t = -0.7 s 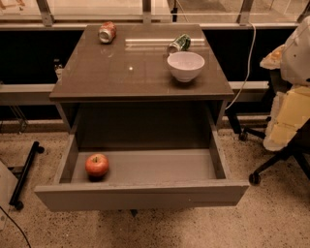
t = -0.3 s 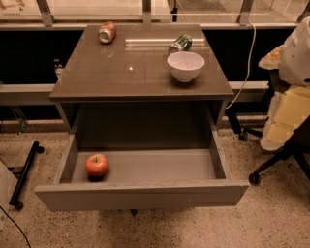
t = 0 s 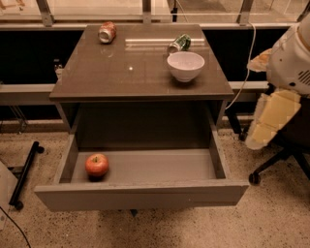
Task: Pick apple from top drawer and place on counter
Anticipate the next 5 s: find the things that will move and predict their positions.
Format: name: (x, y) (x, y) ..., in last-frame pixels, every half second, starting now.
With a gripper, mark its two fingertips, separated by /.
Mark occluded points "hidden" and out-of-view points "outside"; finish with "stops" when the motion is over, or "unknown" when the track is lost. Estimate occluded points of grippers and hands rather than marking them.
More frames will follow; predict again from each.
robot gripper: (253, 145)/(249, 66) (212, 143)/(211, 74) (188, 142)/(189, 80) (173, 144)/(176, 86) (155, 148)/(164, 93) (135, 154)/(146, 104) (120, 160)/(131, 113) (107, 166)/(118, 120) (95, 171)/(106, 127) (87, 176)/(98, 134) (87, 180)/(98, 141)

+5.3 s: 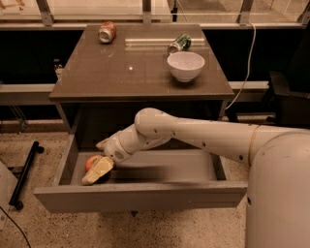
red apple: (97, 166) (96, 166) (95, 166) (104, 157) (112, 147) (127, 116) (141, 86) (140, 73) (139, 68) (136, 71) (135, 73)
robot gripper: (86, 182)/(97, 145) (88, 178)/(96, 151) (91, 174)/(95, 156) (100, 165)/(104, 146) (110, 156)/(114, 136) (124, 125)/(127, 106) (138, 95)/(140, 76) (134, 79)/(140, 66) (130, 72)/(138, 63) (125, 73)/(134, 65) (125, 75)/(134, 67)

